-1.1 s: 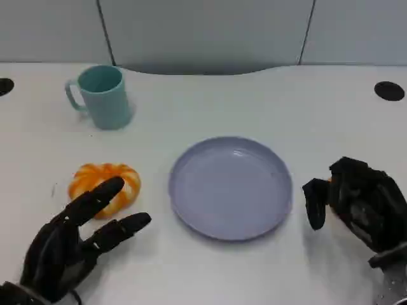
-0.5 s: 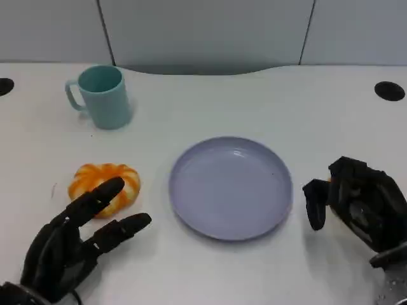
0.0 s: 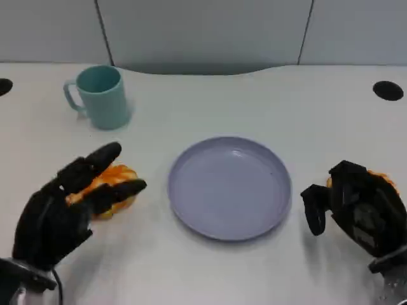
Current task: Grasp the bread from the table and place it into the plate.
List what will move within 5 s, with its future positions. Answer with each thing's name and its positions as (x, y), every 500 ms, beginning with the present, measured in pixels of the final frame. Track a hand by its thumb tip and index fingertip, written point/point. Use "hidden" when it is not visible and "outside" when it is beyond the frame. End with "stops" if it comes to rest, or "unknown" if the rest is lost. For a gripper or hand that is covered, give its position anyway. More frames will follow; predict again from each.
orange striped bread: (105, 189) (105, 189) (105, 189) (110, 183) (124, 163) (172, 83) (201, 128) (231, 147) (226, 159) stops
left robot hand: (144, 184)/(119, 146) (132, 182)/(125, 100) (114, 201)/(103, 137) (118, 198)/(113, 152) (130, 183)/(132, 150) (177, 121)/(183, 74) (196, 162)/(216, 116) (179, 162)/(207, 84) (153, 158)/(182, 77) (113, 193)/(78, 168) (134, 215)/(97, 185)
right robot hand: (317, 233)/(336, 209) (317, 231)/(334, 206) (318, 233)/(338, 210) (317, 232)/(337, 209) (315, 230)/(336, 208) (312, 226)/(332, 203) (307, 223)/(328, 200) (303, 224)/(316, 201) (294, 222)/(312, 199) (294, 228)/(309, 206) (322, 229)/(331, 207)

